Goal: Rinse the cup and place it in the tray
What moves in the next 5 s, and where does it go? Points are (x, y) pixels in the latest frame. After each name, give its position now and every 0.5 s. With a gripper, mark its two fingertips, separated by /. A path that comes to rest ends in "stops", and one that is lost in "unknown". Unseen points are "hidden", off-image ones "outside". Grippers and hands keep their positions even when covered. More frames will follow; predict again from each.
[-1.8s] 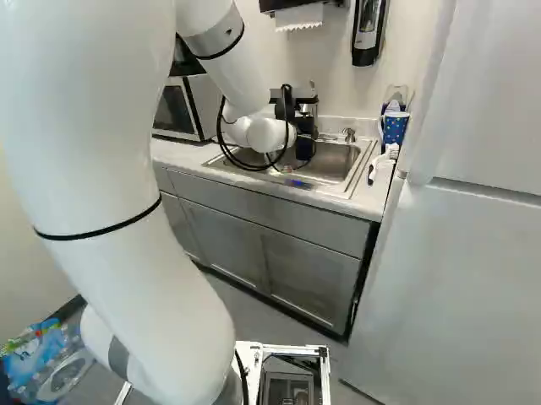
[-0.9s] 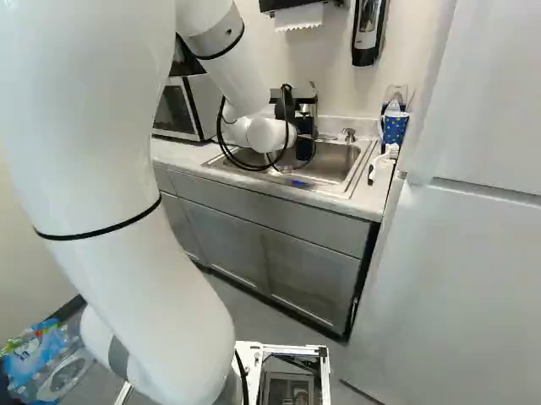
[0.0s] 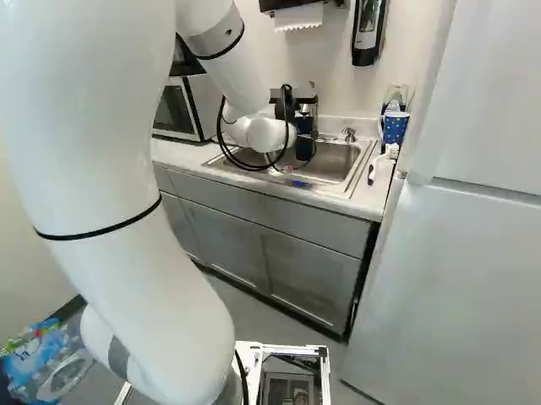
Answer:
dark blue cup: (304, 138) (304, 138) (304, 138) (304, 138) (304, 138) (296, 137) (285, 135) (274, 134) (263, 125) (255, 116) (254, 115)
black gripper: (295, 132)/(314, 135) (295, 132)/(314, 135) (295, 132)/(314, 135) (295, 132)/(314, 135) (295, 132)/(314, 135) (287, 131)/(305, 133) (276, 129)/(295, 131) (266, 128)/(285, 129) (255, 119)/(274, 121) (247, 111)/(265, 112) (245, 110)/(264, 112)

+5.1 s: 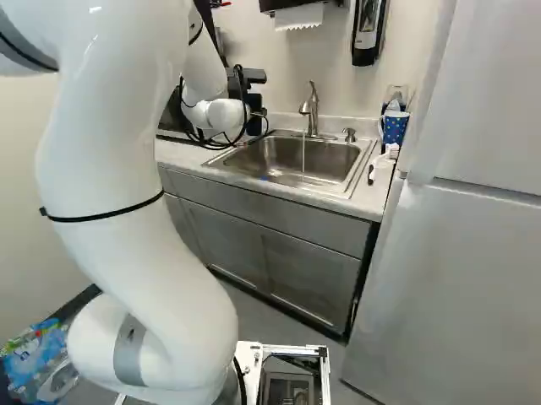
black gripper: (245, 110)/(264, 112) (247, 109)/(264, 115) (249, 107)/(263, 117) (251, 107)/(261, 120) (254, 106)/(260, 122) stops

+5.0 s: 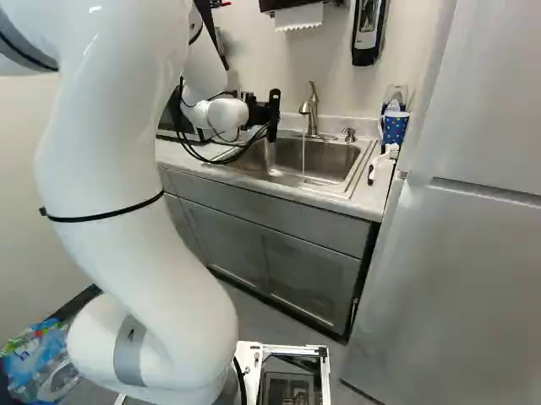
dark blue cup: (255, 116) (255, 116) (254, 116) (254, 116) (254, 116) (253, 115) (253, 115) (253, 114) (249, 113) (245, 111) (243, 111)
black gripper: (258, 107)/(257, 124) (256, 106)/(259, 123) (254, 106)/(260, 122) (251, 106)/(261, 120) (249, 107)/(263, 118) (246, 109)/(264, 115) (245, 109)/(264, 112) (245, 108)/(263, 110) (240, 107)/(258, 108) (237, 105)/(255, 106) (235, 105)/(253, 106)

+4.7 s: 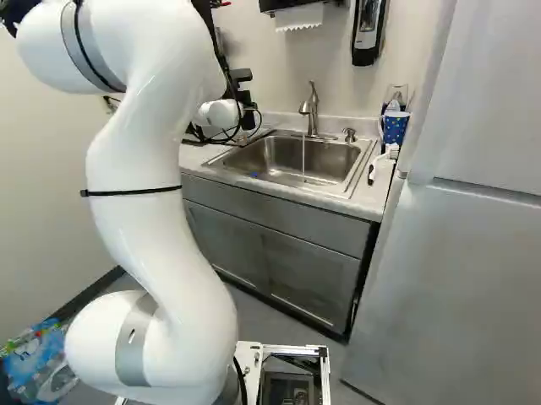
dark blue cup: (244, 111) (242, 112) (239, 119) stops
black gripper: (236, 105)/(254, 105) (233, 107)/(251, 108) (231, 113)/(249, 114) (231, 115)/(249, 116) (231, 116)/(249, 117) (229, 115)/(252, 117) (225, 112)/(256, 113) (224, 104)/(255, 105) (223, 96)/(254, 98) (222, 90)/(254, 91) (223, 87)/(254, 89)

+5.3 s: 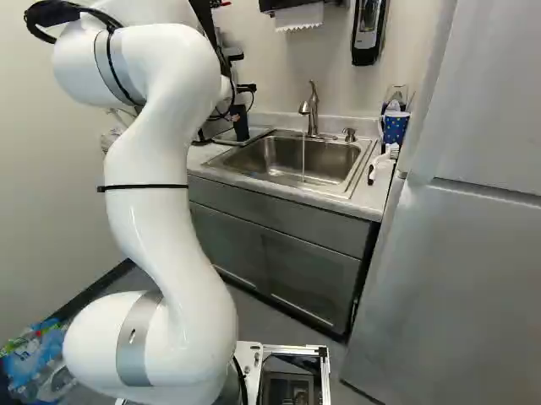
black gripper: (224, 86)/(255, 88) (227, 82)/(259, 84) (231, 75)/(263, 77) (235, 67)/(268, 69) (241, 63)/(274, 65) (250, 63)/(284, 65) (261, 63)/(295, 64) (270, 62)/(305, 64) (278, 63)/(313, 65) (284, 66)/(316, 68) (285, 70)/(317, 72)

